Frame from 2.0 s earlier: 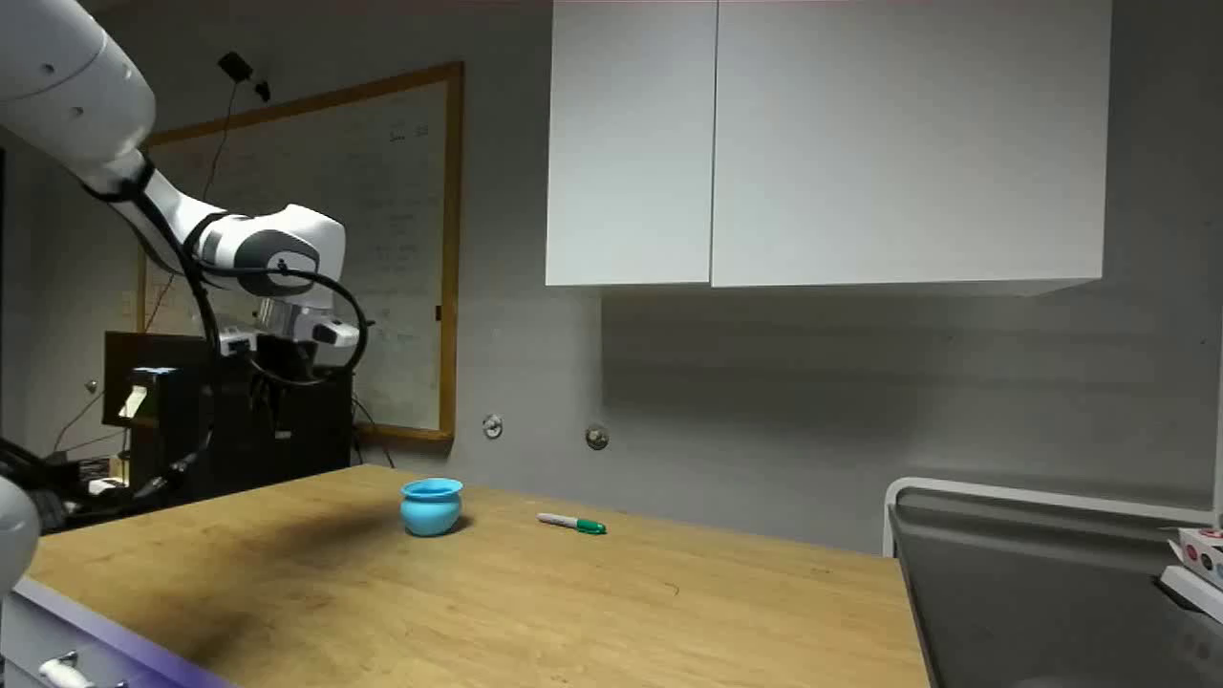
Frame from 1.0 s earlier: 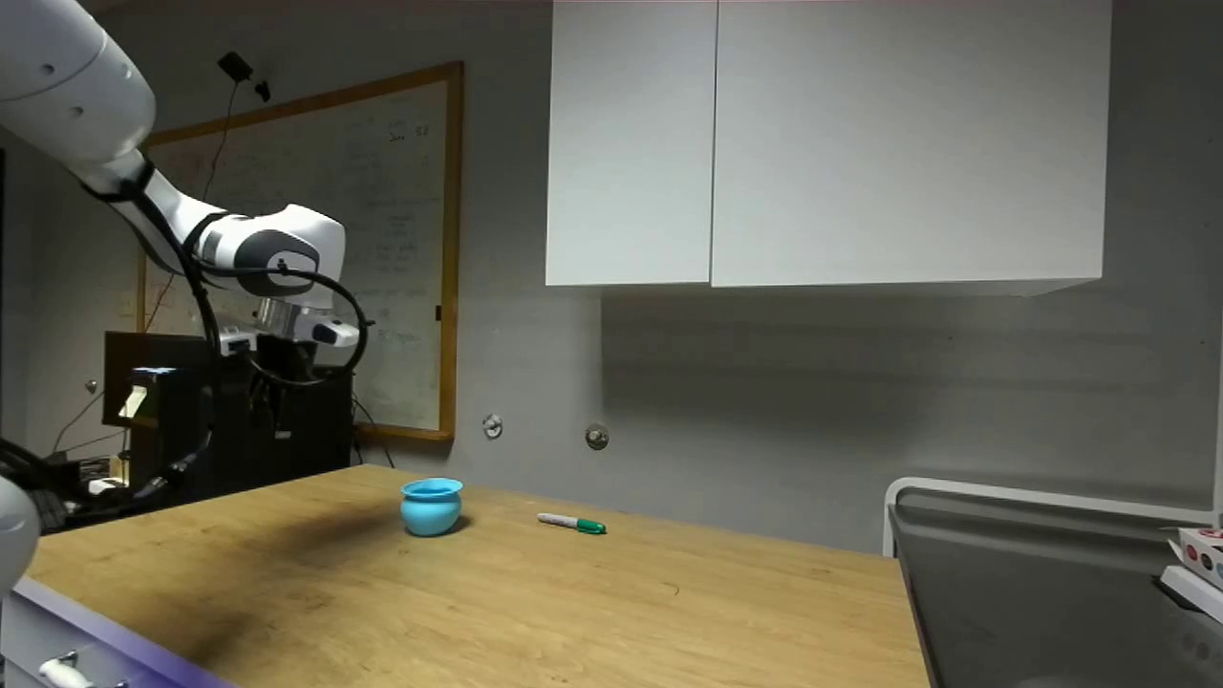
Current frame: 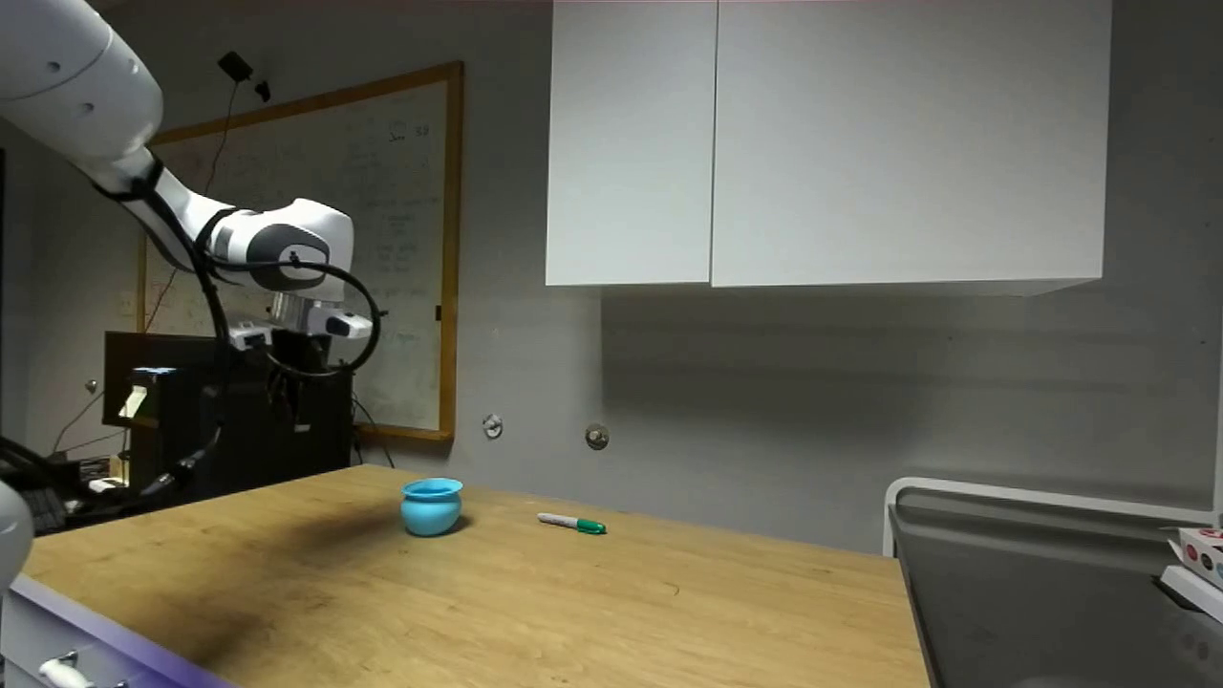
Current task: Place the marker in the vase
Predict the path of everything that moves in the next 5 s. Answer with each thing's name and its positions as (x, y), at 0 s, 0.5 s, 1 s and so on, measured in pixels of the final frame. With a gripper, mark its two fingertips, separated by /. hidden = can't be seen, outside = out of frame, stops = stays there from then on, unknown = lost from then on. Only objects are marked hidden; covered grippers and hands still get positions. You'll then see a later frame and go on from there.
gripper: (295, 446)/(275, 426) (380, 418)/(360, 404) (451, 401)/(439, 389) (507, 404)/(506, 391) (540, 447)/(546, 433) (547, 484)/(557, 470) (555, 514)/(566, 500) (557, 523)/(569, 508) (557, 527)/(569, 512) (560, 530)/(567, 521) (563, 525)/(565, 522)

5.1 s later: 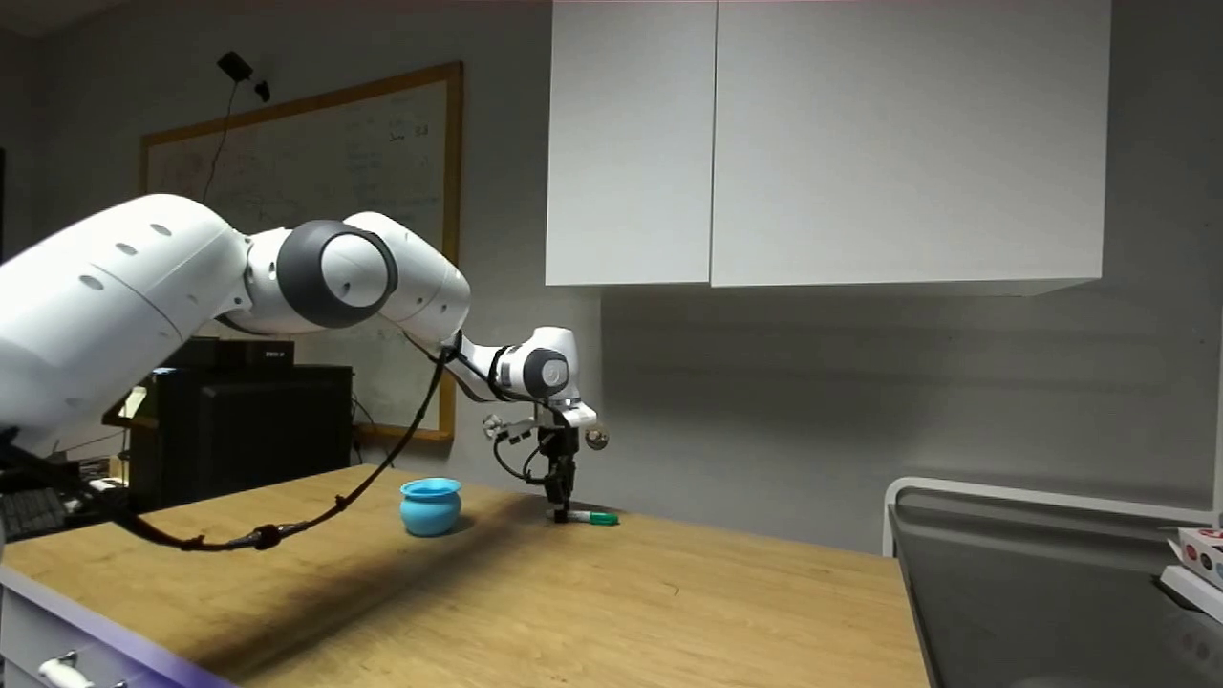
green-capped marker: (583, 516) (569, 472) (556, 428) (507, 406) (451, 405) (439, 423) (447, 434) (453, 427) (463, 429) (472, 444) (473, 446)
gripper: (563, 525)/(565, 522) (553, 498)/(555, 495) (546, 441)/(548, 439) (499, 418)/(501, 415) (429, 424)/(431, 421) (431, 452)/(434, 450) (436, 460)/(439, 458) (445, 444)/(448, 441) (456, 449)/(458, 446) (465, 463)/(467, 460) (468, 467)/(470, 465)

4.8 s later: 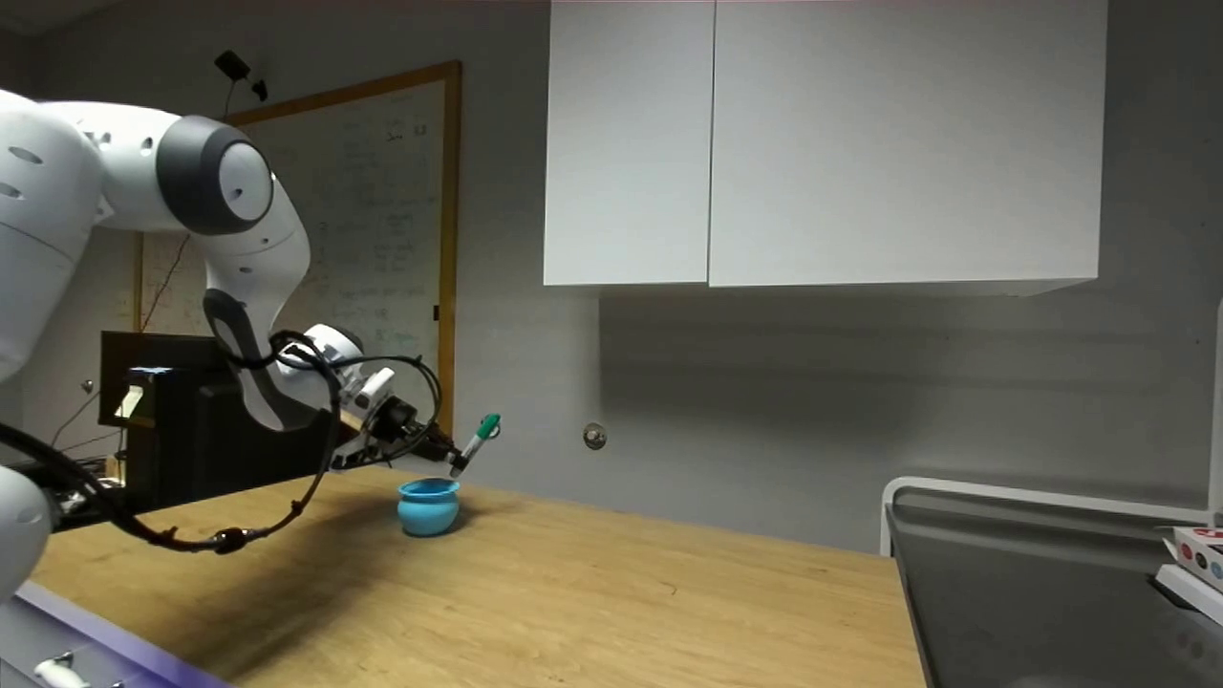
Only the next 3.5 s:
green-capped marker: (474, 445) (472, 448) (467, 452) (462, 458) (462, 470) (499, 521) (499, 531) (499, 531)
gripper: (468, 465)/(470, 463) (466, 470)/(468, 468) (461, 471)/(462, 469) (455, 480)/(457, 477) (450, 485)/(453, 482) (443, 481)/(451, 471) (424, 473)/(437, 458) (390, 458)/(399, 439)

